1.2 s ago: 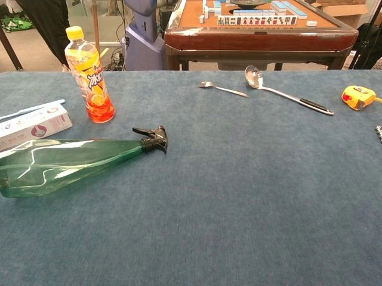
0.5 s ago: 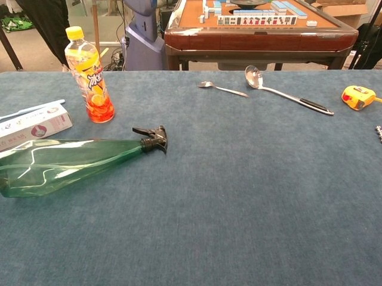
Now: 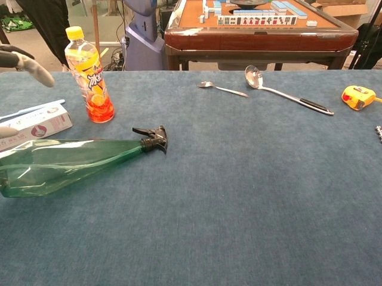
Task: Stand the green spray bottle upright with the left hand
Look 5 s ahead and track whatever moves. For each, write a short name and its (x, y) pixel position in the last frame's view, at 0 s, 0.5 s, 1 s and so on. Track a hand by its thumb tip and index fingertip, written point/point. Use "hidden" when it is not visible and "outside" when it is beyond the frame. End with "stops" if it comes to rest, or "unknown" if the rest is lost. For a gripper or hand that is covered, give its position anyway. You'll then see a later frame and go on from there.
green spray bottle: (64, 162) (64, 162) (70, 159) (78, 154) (78, 154) (78, 154) (80, 155) (88, 144) (99, 116) (102, 95) (95, 94)
left robot hand: (17, 132)/(52, 84) (50, 156)/(88, 111) (48, 169)/(88, 128) (50, 169)/(90, 129) (84, 171)/(118, 133) (99, 175)/(124, 147) (107, 177)/(125, 154) (118, 159)/(131, 134) (120, 112)/(125, 82) (112, 76)/(106, 45) (101, 71)/(88, 43)

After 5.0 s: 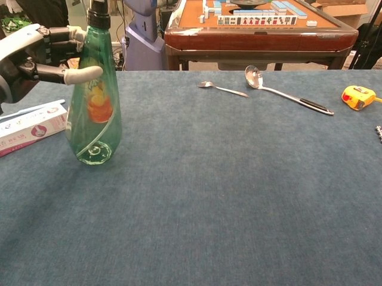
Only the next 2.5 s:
green spray bottle: (95, 94) (91, 101) (79, 100) (69, 100) stops
left robot hand: (101, 71)/(88, 43) (95, 85)/(81, 56) (78, 94)/(67, 54) (66, 88)/(71, 43) (27, 94)/(35, 45) outside

